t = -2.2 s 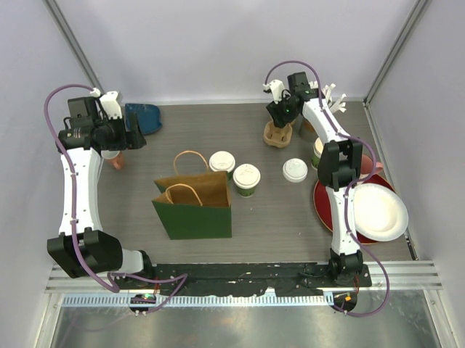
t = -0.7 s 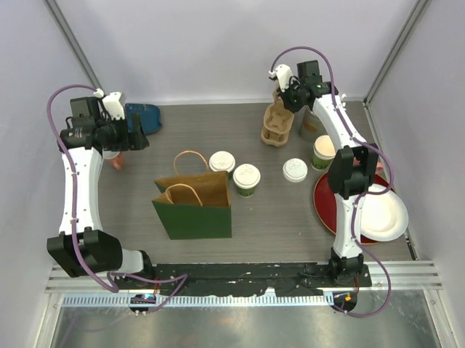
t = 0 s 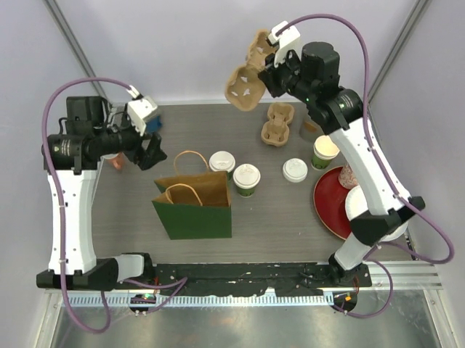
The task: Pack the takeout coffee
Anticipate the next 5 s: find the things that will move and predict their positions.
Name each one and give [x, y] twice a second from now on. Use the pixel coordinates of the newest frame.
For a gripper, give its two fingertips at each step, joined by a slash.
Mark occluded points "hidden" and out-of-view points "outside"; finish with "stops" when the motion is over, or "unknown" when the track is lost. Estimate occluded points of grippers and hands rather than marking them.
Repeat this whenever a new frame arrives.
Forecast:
green paper bag: [195, 205] [194, 199] [190, 184] [168, 168] [159, 164] [159, 168] [164, 174] [176, 173] [180, 173] [182, 173] [182, 176]
brown cardboard cup carrier: [251, 71] [246, 89] [236, 100] [180, 116] [168, 144] [173, 164] [177, 171] [178, 178] [183, 180] [185, 182] [182, 187]
robot's left gripper: [152, 137]/[167, 156] [170, 168]/[179, 184] [163, 167]/[163, 168] [145, 165]/[145, 165] [141, 164]/[142, 164] [147, 165]/[148, 165] [155, 171]/[156, 171] [161, 172]/[161, 172] [164, 173]/[164, 173] [154, 168]/[154, 168] [162, 171]/[162, 171]
robot's right gripper: [261, 75]/[262, 74] [256, 100]/[256, 100] [244, 105]/[244, 105] [188, 119]/[189, 118] [175, 147]/[176, 146] [188, 161]/[188, 161] [195, 158]/[195, 158] [190, 164]/[191, 164] [194, 169]/[194, 168] [191, 173]/[191, 173] [190, 182]/[190, 182]

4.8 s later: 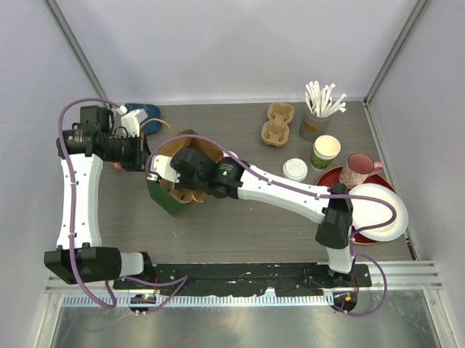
green paper bag: [183, 173] [181, 179] [180, 180] [179, 181] [180, 182] [183, 186] [183, 187] [179, 185] [179, 184] [178, 180] [177, 177]
brown cardboard cup carrier: [185, 183] [180, 190] [181, 190] [181, 192] [181, 193] [183, 196] [184, 198] [180, 196] [181, 195] [181, 190] [180, 188]
robot's right gripper: [192, 176]/[192, 175] [188, 181]/[188, 181] [189, 185]/[189, 184] [192, 191]/[192, 191] [194, 192]/[194, 190] [194, 194]/[199, 182] [179, 183]/[189, 160] [175, 182]/[186, 159] [169, 169]/[183, 144] [182, 154]/[199, 127] [203, 161]/[221, 135]

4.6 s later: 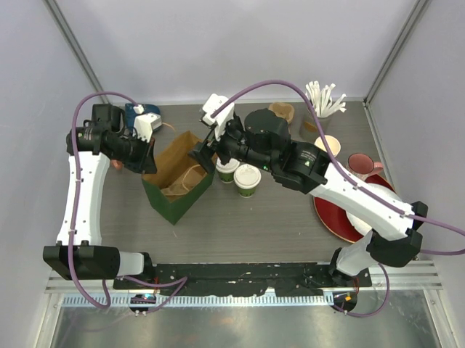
green paper bag: [178, 178] [177, 177] [176, 175] [168, 185] [161, 188] [163, 194] [165, 203] [168, 209] [170, 210] [172, 200] [175, 190]
brown cardboard cup carrier: [181, 189] [180, 188] [179, 188] [160, 192] [155, 194] [158, 201] [159, 211] [162, 215] [164, 216] [164, 206] [166, 196]
robot's left gripper: [156, 170]/[156, 170] [156, 170]/[156, 170] [155, 170]/[155, 170] [143, 182]/[143, 182] [142, 184]/[142, 184] [147, 198]/[148, 199] [146, 215]/[146, 215] [149, 216]/[149, 216] [145, 206]/[145, 206] [141, 199]/[141, 199] [157, 201]/[157, 201]
robot's right gripper: [189, 153]/[207, 127] [204, 163]/[222, 136] [197, 170]/[211, 145] [195, 184]/[203, 169] [197, 200]/[201, 192] [203, 210]/[207, 199] [179, 212]/[184, 194] [165, 231]/[169, 214] [154, 231]/[160, 213] [158, 214]/[158, 214] [158, 198]/[158, 198]

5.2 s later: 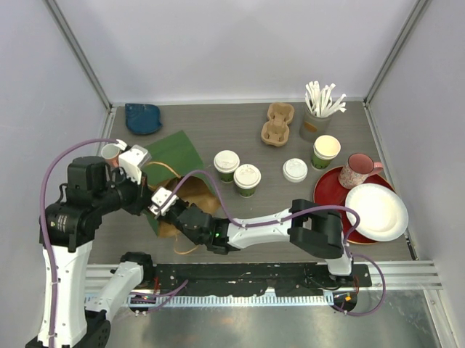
green paper bag: [178, 185] [170, 167] [176, 167] [177, 159] [173, 149] [175, 163] [173, 185] [170, 180] [168, 177] [168, 180] [167, 184]
brown cardboard cup carrier: [170, 189] [164, 170] [170, 168] [171, 160] [169, 149] [170, 159] [165, 183] [161, 186] [160, 185] [158, 187] [156, 190]
robot's left gripper: [156, 195]/[156, 195] [153, 179]/[153, 179] [152, 180]/[152, 180] [160, 182]/[160, 182] [157, 167]/[157, 167] [148, 169]/[148, 169] [143, 189]/[143, 189] [139, 200]/[139, 201] [139, 199]/[139, 200] [138, 196]/[138, 197] [139, 191]/[140, 191]
robot's right gripper: [156, 193]/[156, 193] [145, 175]/[145, 175] [160, 178]/[160, 178] [152, 166]/[152, 166] [145, 151]/[154, 144] [161, 180]/[174, 160] [163, 204]/[171, 183] [158, 205]/[164, 180] [160, 194]/[167, 178] [151, 203]/[158, 180] [147, 188]/[156, 168]

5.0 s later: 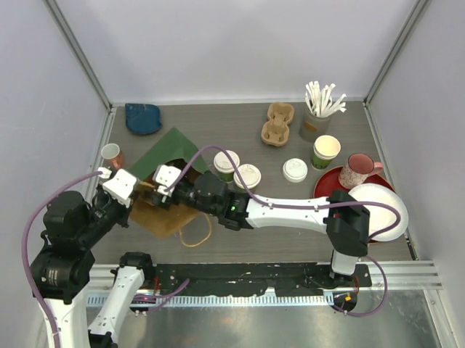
green paper bag: [167, 183] [162, 192] [160, 199] [159, 205] [156, 205] [159, 195] [161, 197] [157, 192] [162, 199] [158, 201] [155, 199]
brown cardboard cup carrier: [156, 189] [151, 200] [151, 207] [154, 210] [153, 209] [147, 203] [148, 199] [148, 196] [152, 202] [149, 204] [146, 203]
robot's left gripper: [139, 190]/[140, 190] [137, 198]/[138, 199] [132, 185]/[133, 185] [139, 188]/[159, 200] [139, 195]/[152, 200] [135, 191]/[135, 191] [136, 191]/[137, 191] [142, 191]/[143, 191] [140, 206]/[141, 206] [143, 208]/[143, 208] [138, 203]/[139, 203]
robot's right gripper: [147, 190]/[156, 169] [140, 183]/[150, 159] [166, 196]/[174, 176] [162, 189]/[173, 170] [153, 191]/[166, 173] [159, 202]/[170, 183] [160, 204]/[171, 182] [155, 201]/[162, 186] [151, 209]/[157, 188] [140, 203]/[147, 183] [138, 195]/[146, 175]

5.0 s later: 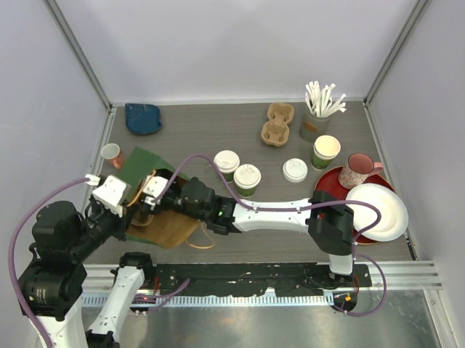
green paper bag: [155, 199] [148, 181] [155, 181] [149, 182] [158, 178] [171, 201] [156, 186] [160, 188] [154, 179] [144, 167] [140, 161]
brown cardboard cup carrier: [146, 203] [142, 184] [148, 184] [144, 185] [152, 182] [162, 206] [151, 189] [156, 190] [151, 182] [142, 169] [138, 162]
robot's left gripper: [138, 203]/[139, 203] [146, 202]/[147, 203] [152, 207]/[152, 207] [154, 197]/[154, 197] [152, 196]/[153, 196] [149, 208]/[149, 208] [152, 214]/[152, 215] [147, 207]/[148, 207] [151, 205]/[151, 206] [149, 196]/[149, 196] [143, 195]/[144, 196]
robot's right gripper: [138, 195]/[146, 175] [152, 188]/[162, 171] [151, 193]/[160, 174] [148, 170]/[148, 170] [156, 180]/[167, 166] [172, 213]/[178, 192] [167, 212]/[167, 210] [163, 215]/[163, 213] [146, 202]/[146, 201] [140, 182]/[140, 181] [155, 170]/[155, 170]

